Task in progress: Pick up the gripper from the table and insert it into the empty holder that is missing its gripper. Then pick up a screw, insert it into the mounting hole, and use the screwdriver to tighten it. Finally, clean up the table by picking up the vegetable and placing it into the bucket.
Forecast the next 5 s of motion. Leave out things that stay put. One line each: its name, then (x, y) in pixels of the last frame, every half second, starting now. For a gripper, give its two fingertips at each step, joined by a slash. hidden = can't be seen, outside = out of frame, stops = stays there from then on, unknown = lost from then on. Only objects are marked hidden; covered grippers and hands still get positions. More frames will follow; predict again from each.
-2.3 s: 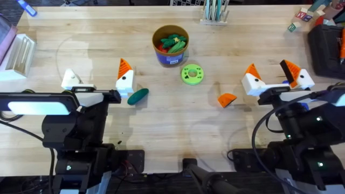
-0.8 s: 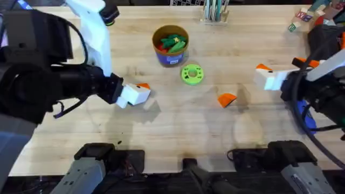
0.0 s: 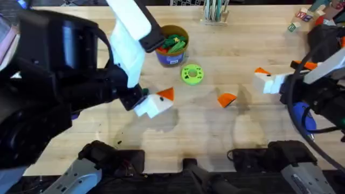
left gripper: (137, 60)/(173, 87) (142, 63)/(183, 86) (141, 64)/(185, 88) (135, 66)/(181, 91) (134, 67)/(180, 93) stops
right gripper: (256, 70)/(292, 63) (251, 98)/(282, 91) (249, 109)/(279, 102) (249, 109)/(279, 102) (250, 103)/(281, 96) (252, 94)/(286, 85) (249, 91)/(283, 81) (238, 96)/(268, 84) (226, 101)/(254, 88) (222, 102)/(243, 91) (222, 100)/(234, 94)

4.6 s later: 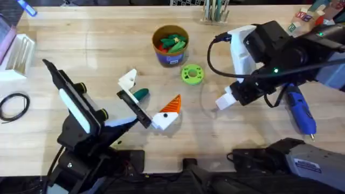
orange gripper finger: hidden (225, 98) (192, 83) (168, 86) (160, 86) (152, 83) (143, 80) (142, 80) (150, 82) stops
left gripper: (135, 69)/(180, 94) (135, 69)/(180, 94) (146, 74)/(187, 107) (151, 78)/(189, 113) (150, 78)/(188, 110) (142, 75)/(183, 101) (132, 71)/(176, 90) (131, 70)/(176, 90) (145, 74)/(185, 106) (162, 76)/(184, 104) (164, 77)/(184, 105)
right gripper: (221, 102)/(241, 91) (223, 99)/(233, 94) (189, 81)/(195, 84) (167, 83)/(174, 89) (160, 82)/(167, 90) (152, 79)/(160, 88) (143, 76)/(151, 85) (142, 75)/(150, 85) (148, 78)/(155, 87) stops

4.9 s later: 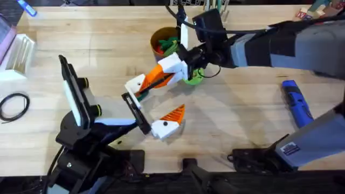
orange gripper finger: (149, 82) (153, 85) (158, 89) (161, 92) stops
left gripper: (162, 76)/(184, 104) (169, 80)/(187, 110) (174, 87)/(189, 118) (177, 92)/(191, 125) stops
right gripper: (146, 78)/(153, 88) (145, 84)/(151, 93) (145, 75)/(151, 85) (152, 68)/(162, 76) (202, 60)/(224, 59) (266, 65)/(286, 61) (235, 60)/(252, 57) (189, 77)/(202, 70) (185, 79)/(194, 73) (185, 79)/(191, 74) (186, 78)/(190, 75)

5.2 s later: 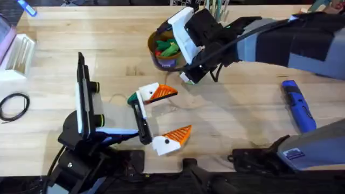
right gripper: (187, 78)/(189, 75) (194, 65)/(197, 63) (176, 59)/(180, 58) (155, 96)/(158, 96) (150, 93)/(154, 94) (150, 92)/(154, 93) (150, 92)/(154, 92) (150, 92)/(153, 93) (150, 92)/(153, 93) (150, 92)/(154, 93) (149, 91)/(158, 94)

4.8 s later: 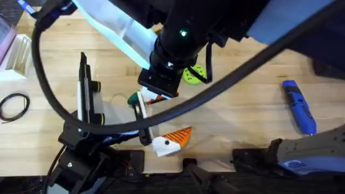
orange gripper finger: (162, 93) (162, 93) (162, 93) (162, 93) (162, 95) (165, 101) (168, 108) stops
small black screw: hidden hidden hidden hidden (152, 94) (154, 101) (156, 108) stops
left gripper: (178, 94)/(192, 126) (178, 94)/(192, 126) (178, 94)/(192, 126) (178, 94)/(192, 126) (179, 95)/(191, 125) (181, 101)/(188, 117) (184, 108)/(184, 109) stops
right gripper: (149, 91)/(156, 93) (148, 92)/(161, 95) (160, 79)/(176, 75) (173, 67)/(192, 55) (188, 61)/(210, 43) (217, 79)/(240, 59) (245, 96)/(269, 75) (272, 77)/(303, 73) (286, 90)/(327, 89) (284, 98)/(313, 96) (284, 96)/(306, 96)

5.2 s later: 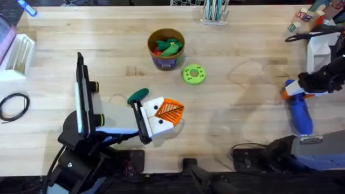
blue electric screwdriver: (299, 108) (300, 95) (302, 36) (238, 27) (186, 36) (165, 47) (164, 49) (161, 52) (161, 52) stops
right gripper: (284, 96)/(303, 96) (291, 81)/(308, 82) (294, 24)/(311, 25) (236, 8)/(251, 7) (177, 26)/(191, 16) (149, 44)/(163, 29) (149, 46)/(163, 31) (147, 47)/(160, 33) (147, 47)/(160, 33) (143, 46)/(156, 33) (144, 47)/(157, 33)

